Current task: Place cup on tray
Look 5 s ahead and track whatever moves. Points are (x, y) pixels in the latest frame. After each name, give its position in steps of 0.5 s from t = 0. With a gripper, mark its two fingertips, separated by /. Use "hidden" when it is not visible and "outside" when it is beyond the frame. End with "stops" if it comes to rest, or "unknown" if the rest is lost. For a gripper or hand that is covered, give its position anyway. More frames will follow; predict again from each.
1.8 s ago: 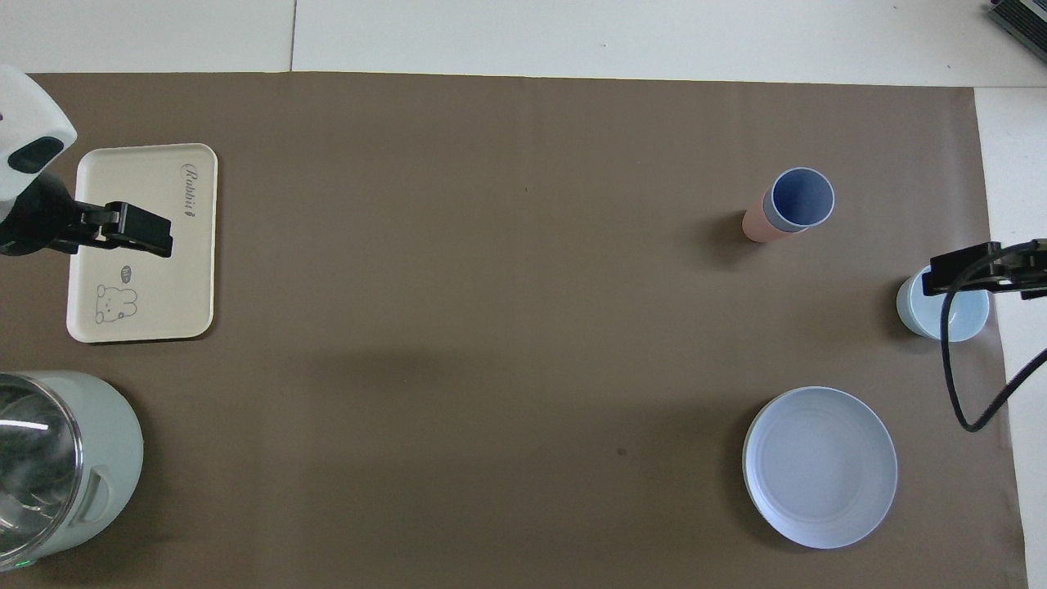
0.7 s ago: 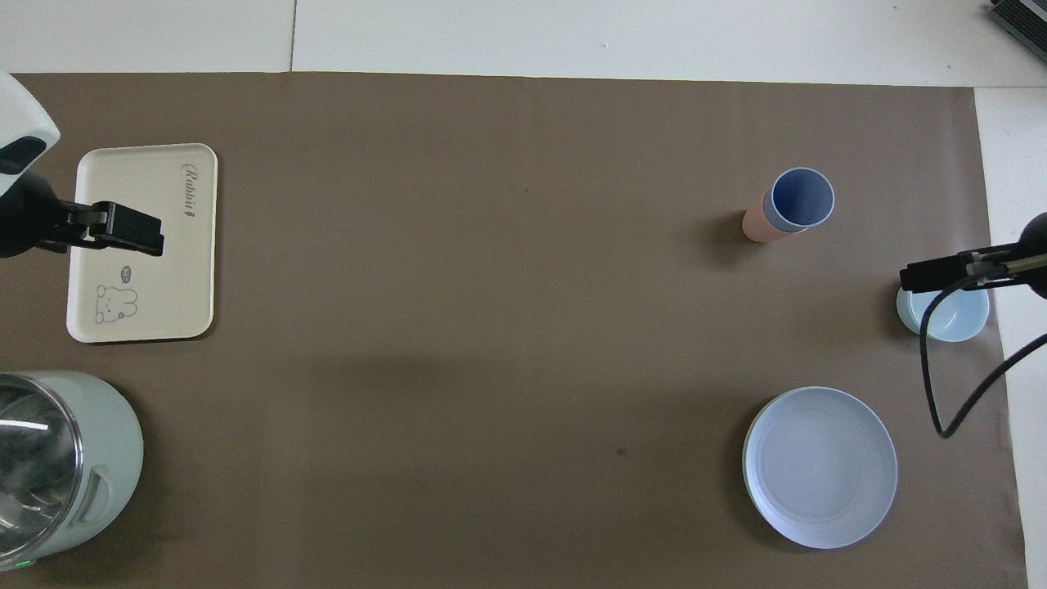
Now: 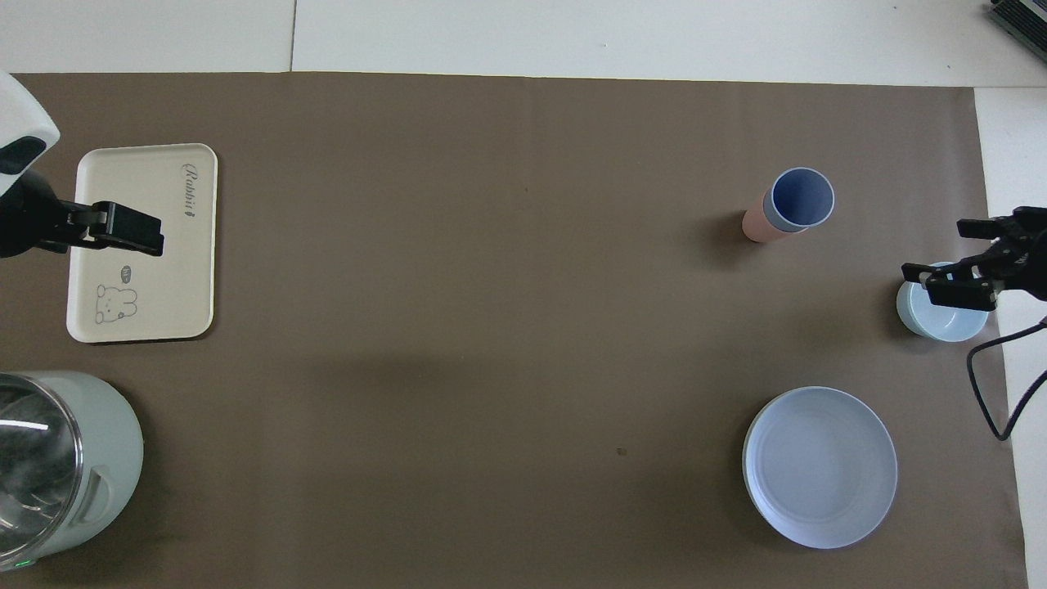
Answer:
blue ribbed cup: (792, 203) (792, 203) (792, 203) (792, 203) (792, 203) (790, 201) (789, 201) (787, 200) (786, 173) (771, 160) (708, 174)
pink cup: (779, 213) (779, 213) (779, 213) (779, 213) (779, 213) (775, 211) (775, 211) (774, 210) (775, 186) (767, 176) (715, 190)
robot's left gripper: (152, 244)/(62, 242) (152, 244)/(61, 243) (151, 244)/(61, 243) (151, 244)/(61, 243) (151, 244)/(61, 243) (151, 244)/(61, 243) (151, 244)/(61, 243) (151, 244)/(61, 243) (153, 245)/(63, 243) (186, 253)/(100, 250) (304, 209)/(239, 231)
robot's right gripper: (962, 228)/(908, 268) (913, 212)/(873, 255) (875, 210)/(841, 253) (832, 212)/(801, 252) (812, 197)/(780, 238) (800, 191)/(768, 232) (793, 191)/(762, 233) (786, 188)/(758, 224) (788, 159)/(753, 194) (788, 156)/(752, 198) (727, 173)/(688, 220)

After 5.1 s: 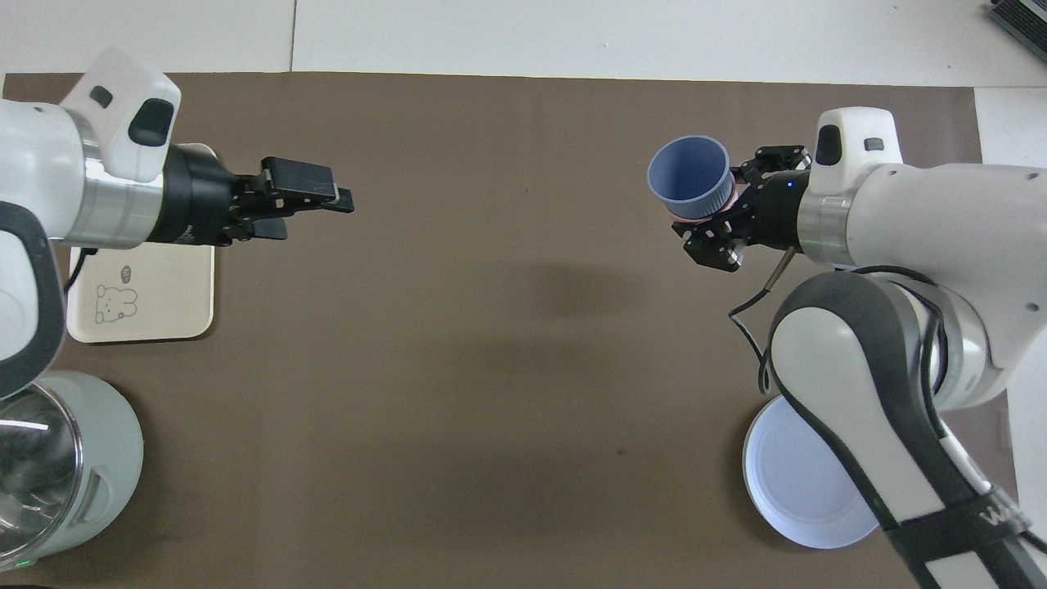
blue ribbed cup: (692, 178) (625, 213) (614, 218) (618, 213) (612, 206) (533, 163) (211, 113) (109, 189) (92, 217) (107, 226) (99, 226)
pink cup: (702, 193) (646, 226) (636, 229) (640, 226) (638, 227) (636, 227) (692, 180) (760, 161) (773, 165) (790, 180) (789, 197)
robot's left gripper: (344, 200)/(283, 227) (532, 169)/(481, 206) (577, 187)/(541, 211) (577, 211)/(573, 213) (562, 199)/(558, 201) (389, 116)/(386, 119) (142, 101)/(139, 103) (54, 178)/(50, 178) (49, 209)/(46, 209) (58, 215)/(53, 215) (62, 206)/(15, 204)
robot's right gripper: (719, 176)/(680, 225) (662, 200)/(625, 256) (653, 205)/(616, 262) (657, 202)/(620, 259) (655, 200)/(618, 257) (659, 198)/(621, 254) (716, 153)/(669, 199) (774, 138)/(735, 176) (788, 146)/(753, 182) (806, 166)/(774, 200) (801, 178)/(770, 213)

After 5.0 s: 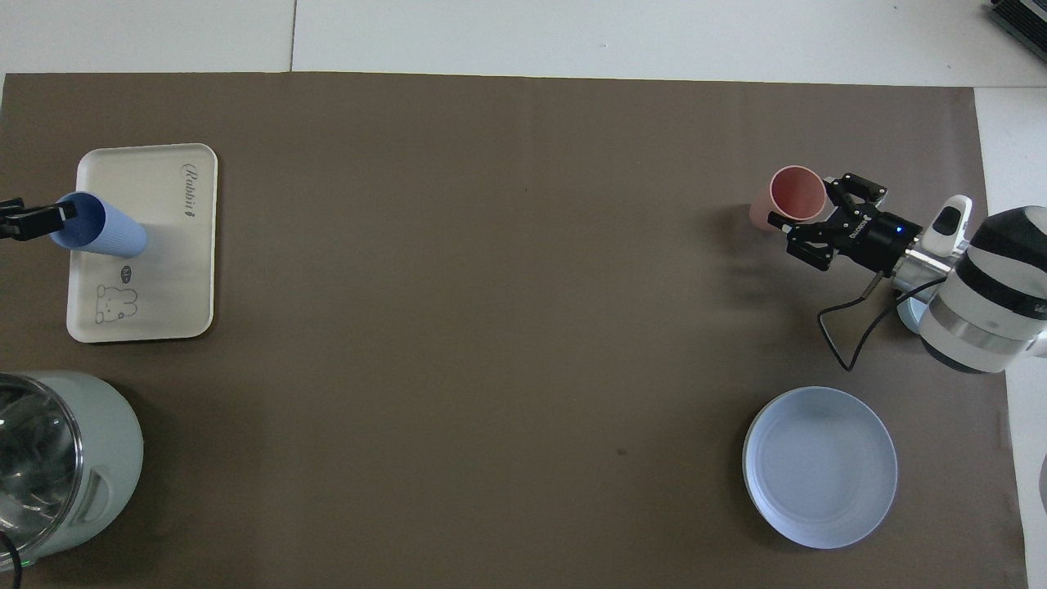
robot's left gripper: (63, 206)/(14, 204) (27, 215)/outside (20, 223)/outside (42, 240)/outside (50, 240)/outside (56, 269)/outside (111, 235)/(18, 227) (115, 220)/(23, 216) (114, 220)/(22, 215) (113, 225)/(20, 221) (101, 230)/(5, 226)
robot's right gripper: (801, 179)/(770, 214) (802, 188)/(771, 223) (809, 183)/(773, 224) (833, 162)/(793, 202) (869, 171)/(824, 210) (853, 195)/(792, 224) (876, 244)/(796, 260) (963, 257)/(870, 256) (963, 264)/(877, 258) (988, 266)/(898, 260) (999, 271)/(907, 266)

